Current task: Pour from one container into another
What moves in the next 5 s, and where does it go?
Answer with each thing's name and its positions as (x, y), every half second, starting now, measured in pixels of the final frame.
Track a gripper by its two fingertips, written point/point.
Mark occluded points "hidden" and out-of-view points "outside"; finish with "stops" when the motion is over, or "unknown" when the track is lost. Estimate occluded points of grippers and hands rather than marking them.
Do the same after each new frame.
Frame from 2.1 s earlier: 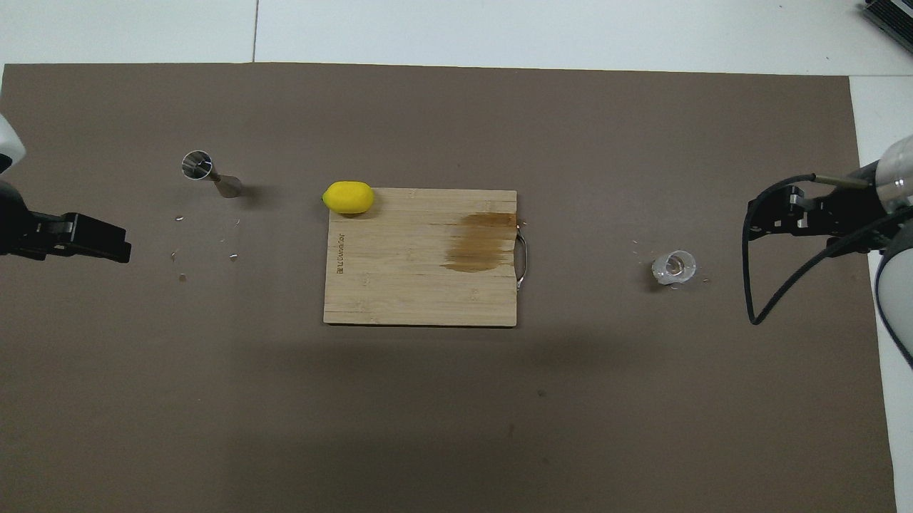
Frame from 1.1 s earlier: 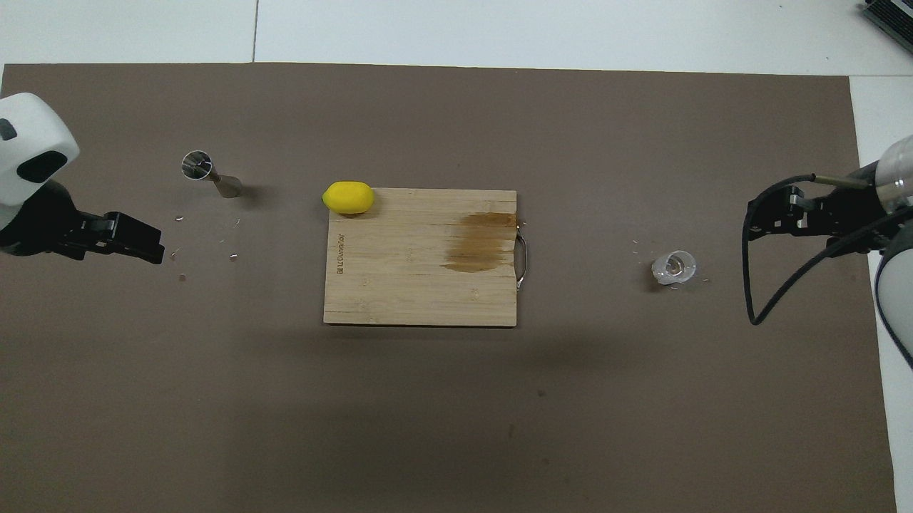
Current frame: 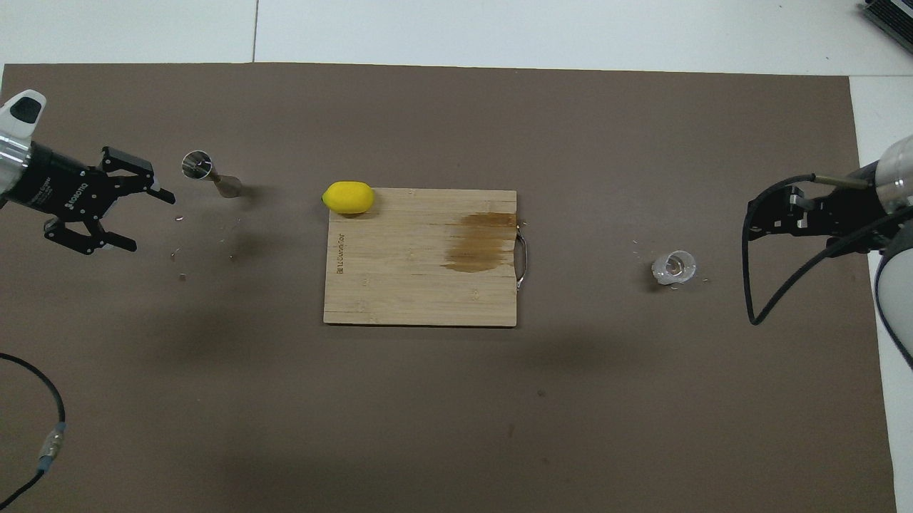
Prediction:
metal jigger: (210, 174) (210, 174) (210, 174) (210, 174) (210, 174) (210, 174) (210, 174) (210, 174) (212, 174) (219, 170) (253, 150)
robot's left gripper: (171, 200)/(135, 244) (176, 175)/(163, 231) (161, 160)/(169, 212) (152, 153)/(173, 199) (169, 157)/(191, 200) (178, 150)/(201, 195) (183, 149)/(206, 193) (190, 151)/(209, 186) (194, 153)/(210, 181) (201, 152)/(214, 176) (235, 126)/(246, 152)

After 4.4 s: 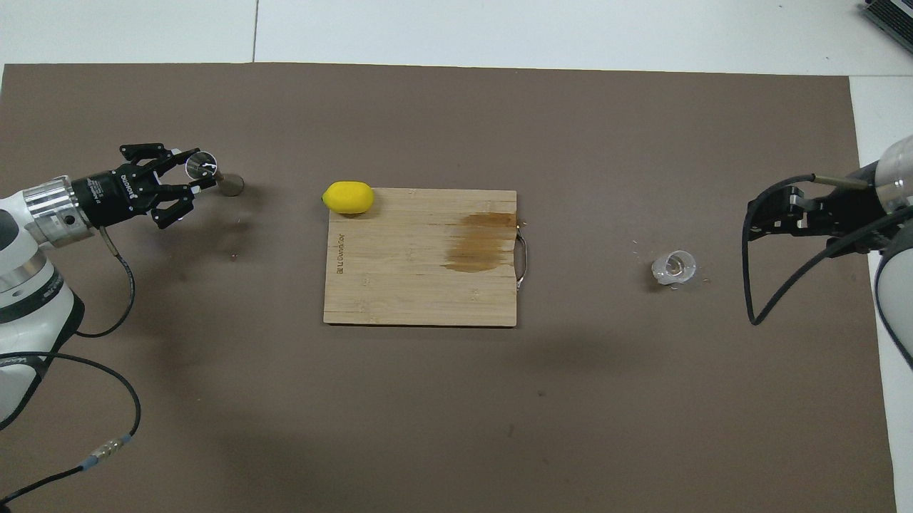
metal jigger: (214, 174) (243, 152) (334, 158) (434, 181) (482, 201) (493, 222) (491, 229) stops
robot's left gripper: (199, 154)/(211, 177) (226, 130)/(237, 155) (327, 135)/(334, 165) (439, 158)/(447, 188) (486, 179)/(498, 207) (494, 205)/(504, 232) (489, 210)/(499, 237) (481, 202)/(497, 244) (473, 180)/(490, 238) (408, 184)/(406, 247) (308, 157)/(293, 218)
robot's right gripper: (827, 247)/(751, 232) (827, 247)/(751, 232) (827, 247)/(751, 232) (825, 250)/(749, 235) (818, 250)/(749, 224) (797, 238)/(746, 194) (756, 242)/(725, 190) (731, 258)/(715, 206) (715, 281)/(703, 231) (704, 289)/(694, 241) (685, 291)/(676, 243)

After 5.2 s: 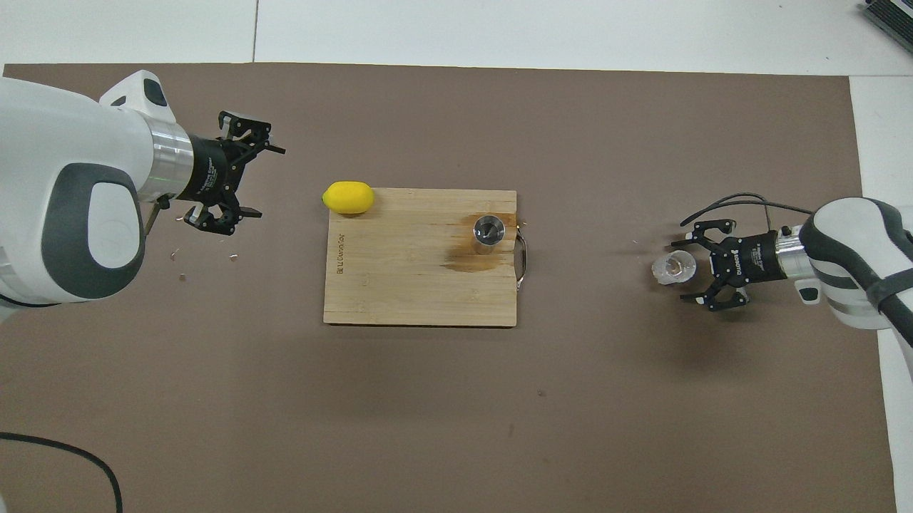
small clear glass: (673, 268) (673, 268) (673, 268) (675, 266) (677, 262) (659, 247) (625, 226) (593, 219) (565, 221) (537, 223) (522, 223)
robot's left gripper: (279, 151)/(260, 209) (243, 173)/(193, 208) (188, 230)/(121, 230) (132, 256)/(56, 252) (126, 261)/(51, 258) (124, 260)/(49, 258) (112, 266)/(33, 264) stops
robot's right gripper: (682, 293)/(673, 246) (671, 293)/(662, 247) (667, 286)/(661, 253) (668, 283)/(663, 252) (670, 277)/(666, 251) (657, 262)/(654, 235) (621, 246)/(617, 218) (594, 230)/(592, 201) (564, 228)/(561, 198) (546, 239)/(541, 210) (544, 238)/(538, 208)

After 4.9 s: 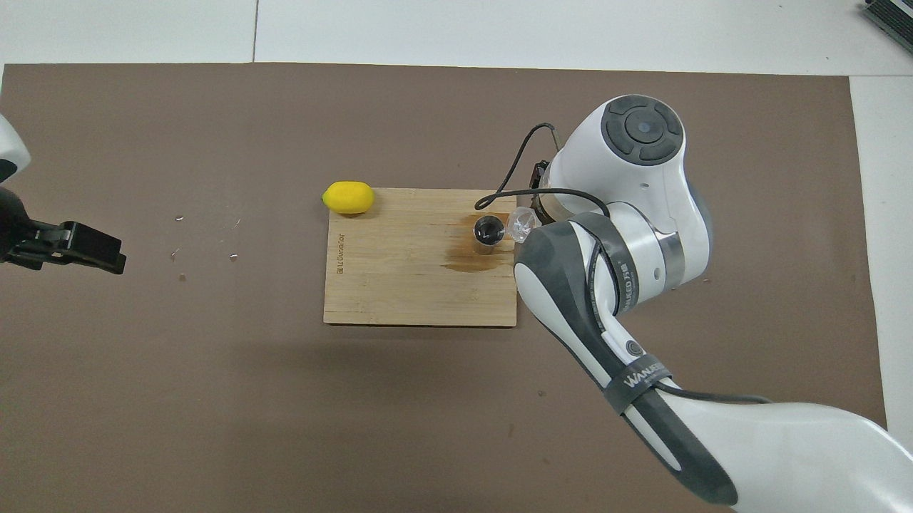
small clear glass: (522, 224) (523, 220) (506, 222) (504, 224) (504, 225) hidden hidden hidden hidden (502, 218) (511, 208)
robot's left gripper: (116, 264)/(39, 261) (115, 233)/(38, 230) (118, 239)/(41, 236) stops
robot's right gripper: (542, 240)/(536, 211) (544, 238)/(537, 209) (529, 232)/(520, 204) (543, 229)/(533, 201) (536, 232)/(525, 204) (536, 230)/(522, 203) (536, 230)/(522, 202) (533, 228)/(519, 201) (525, 236)/(512, 208) (529, 229)/(518, 200) (528, 227)/(520, 197)

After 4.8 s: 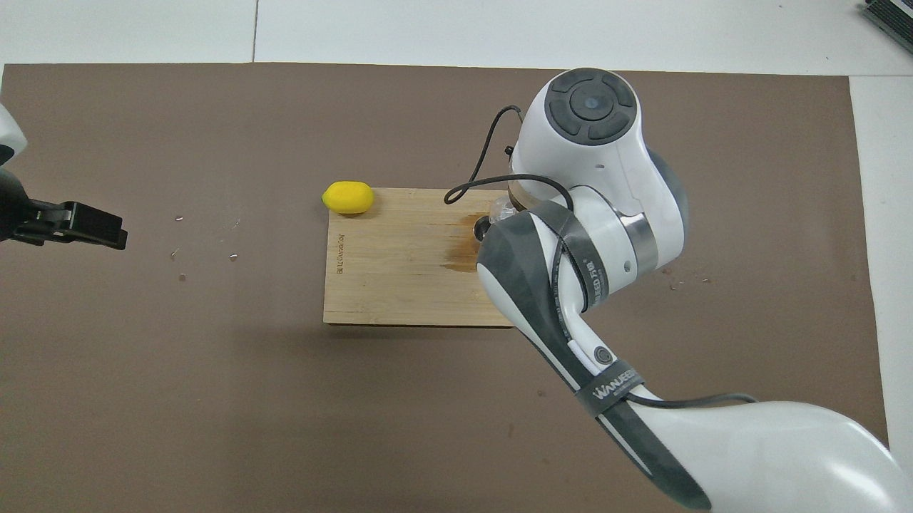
small clear glass: (506, 211) (520, 203) (559, 199) (614, 219) (642, 240) (645, 252) stops
robot's right gripper: (529, 228)/(520, 199) (530, 220)/(524, 190) (562, 217)/(556, 189) (618, 238)/(613, 210) (637, 258)/(632, 230) (641, 265)/(637, 239) (643, 277)/(638, 238) (679, 287)/(664, 238) (730, 311)/(691, 274) (736, 306)/(683, 288) (792, 281)/(726, 264)

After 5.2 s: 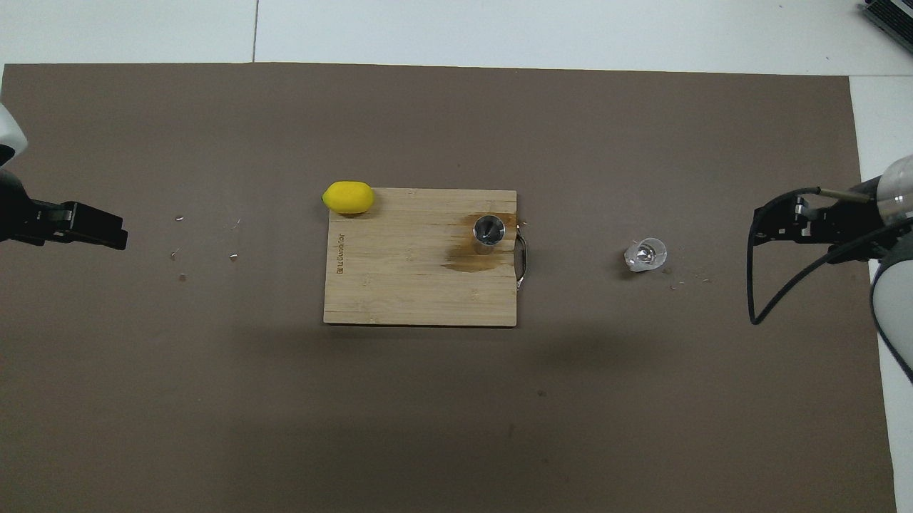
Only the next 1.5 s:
robot's right gripper: (829, 254)/(755, 237) (828, 248)/(752, 234) (816, 250)/(738, 238) (820, 258)/(742, 252)

